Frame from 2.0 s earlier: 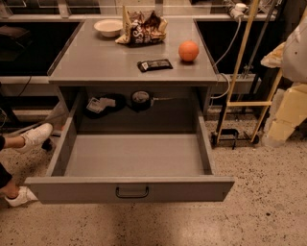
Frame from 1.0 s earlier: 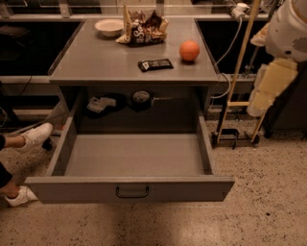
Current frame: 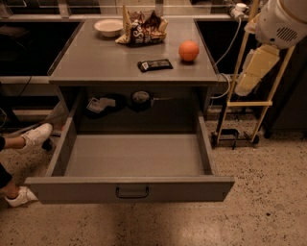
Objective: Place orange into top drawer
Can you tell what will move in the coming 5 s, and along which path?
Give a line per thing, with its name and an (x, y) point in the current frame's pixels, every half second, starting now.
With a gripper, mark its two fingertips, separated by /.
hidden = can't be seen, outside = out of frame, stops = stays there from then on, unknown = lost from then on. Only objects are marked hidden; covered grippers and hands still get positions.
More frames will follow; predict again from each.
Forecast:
robot gripper with yellow fingers: (240, 92)/(246, 29) (224, 78)/(237, 24) (203, 70)/(218, 28) (183, 70)/(199, 36) (183, 68)/(199, 34) (179, 71)/(198, 40) (178, 73)/(198, 42) (175, 70)/(196, 40) (172, 67)/(194, 37) (173, 64)/(190, 41) (174, 61)/(187, 44)

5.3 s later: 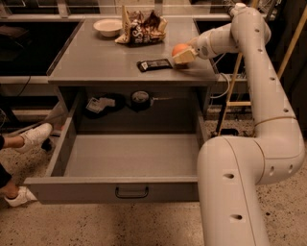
orange: (182, 54) (183, 55) (184, 57) (191, 54) (208, 42) (222, 31) (223, 28) (219, 34) (215, 34) (202, 55) (191, 69)
robot gripper with yellow fingers: (174, 60)/(184, 46) (175, 61)/(185, 47) (176, 62)/(186, 49) (182, 60)/(192, 46) (197, 48)/(208, 33) (210, 38)/(221, 22) (211, 35)/(222, 19) (206, 43)/(219, 23) (202, 48)/(217, 21) (190, 67)/(202, 43) (181, 82)/(192, 58)

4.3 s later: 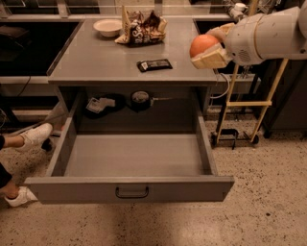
orange: (205, 50) (195, 64) (176, 93) (159, 120) (155, 129) (157, 135) (157, 143) (156, 147) (156, 148) (156, 149) (156, 151)
robot gripper with yellow fingers: (193, 62)/(206, 38) (184, 77)/(195, 53) (168, 106)/(176, 82) (154, 133)/(158, 109) (152, 142)/(154, 118) (153, 147)/(156, 124) (152, 154)/(156, 132) (151, 158)/(155, 136) (152, 162)/(156, 135) (153, 166)/(158, 132) (154, 171)/(159, 129)

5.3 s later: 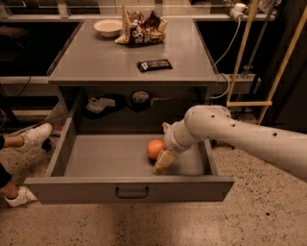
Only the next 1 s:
robot gripper with yellow fingers: (156, 172)/(164, 125) (166, 170)/(185, 121) (178, 171)/(213, 118)

